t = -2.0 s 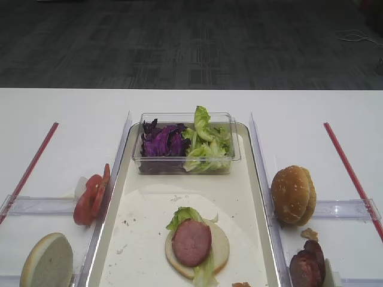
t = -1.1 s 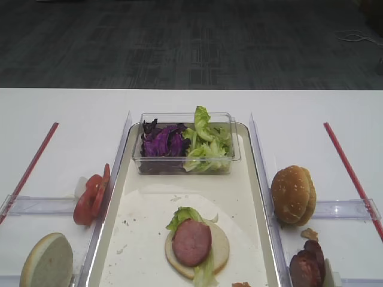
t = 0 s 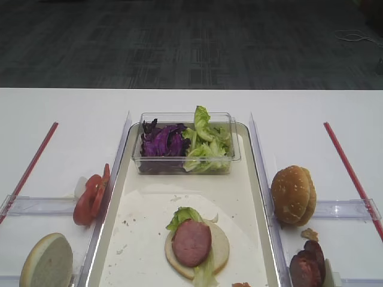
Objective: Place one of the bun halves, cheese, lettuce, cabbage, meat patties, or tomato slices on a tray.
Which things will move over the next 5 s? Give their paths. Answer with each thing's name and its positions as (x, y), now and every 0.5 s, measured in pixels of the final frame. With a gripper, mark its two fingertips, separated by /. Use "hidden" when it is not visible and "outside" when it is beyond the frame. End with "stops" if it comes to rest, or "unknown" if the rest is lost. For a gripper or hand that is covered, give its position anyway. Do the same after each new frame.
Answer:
robot's left gripper: outside outside outside outside outside outside/(23, 123) (22, 112)/(45, 112) (37, 108)/(58, 108) (45, 113)/(65, 112) (47, 114)/(67, 113) (85, 111)/(104, 110)

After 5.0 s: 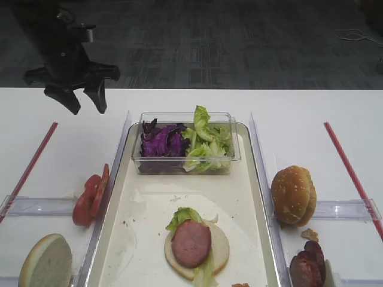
purple cabbage strip: (163, 141) (163, 141) (163, 141) (163, 141) (163, 141) (162, 140) (161, 128) (158, 122) (153, 121) (146, 135) (131, 162)
robot's left gripper: (81, 111)/(101, 110) (131, 115)/(150, 115) (158, 131)/(177, 131) (159, 144)/(174, 145) (160, 143)/(172, 143) (165, 143)/(167, 143) (164, 133)/(165, 133) (164, 117)/(166, 117) (155, 124)/(156, 124) (157, 139)/(159, 139) (129, 170)/(131, 170)

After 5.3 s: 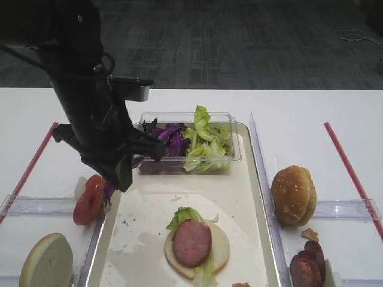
purple cabbage strip: (119, 181) (112, 199) (111, 197) (124, 199) (155, 205) (185, 211) (189, 218) (191, 225) (191, 229) (192, 233) (194, 242)
robot's left gripper: (123, 185)/(125, 186) (116, 205)/(118, 206) (120, 202)/(121, 203) (125, 203)/(126, 205) (164, 213)/(165, 215) (195, 216)/(196, 218) (198, 225)/(199, 227) (204, 188)/(204, 189) (202, 233)/(203, 235) (199, 239)/(200, 241) (200, 250)/(201, 252)

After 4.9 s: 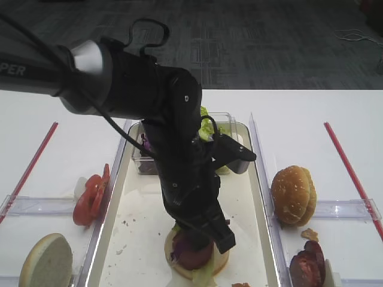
purple cabbage strip: (194, 239) (193, 243) (193, 246) (193, 251) stops
robot's left gripper: (202, 244)/(203, 246) (200, 251)/(201, 253) (197, 247)/(209, 260) (196, 237)/(209, 251) (203, 204)/(217, 217) (201, 198)/(217, 208) (180, 175)/(196, 182) (123, 132)/(138, 136) (75, 125)/(90, 127) (46, 109)/(63, 110) (28, 114)/(48, 116)

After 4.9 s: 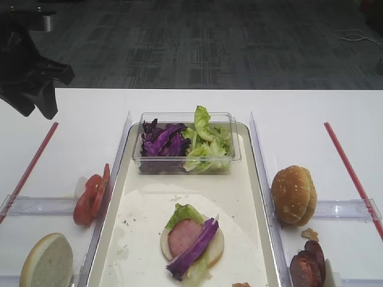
robot's left gripper: (33, 112)/(51, 114) (4, 123)/(30, 125) outside outside outside outside outside outside outside outside outside

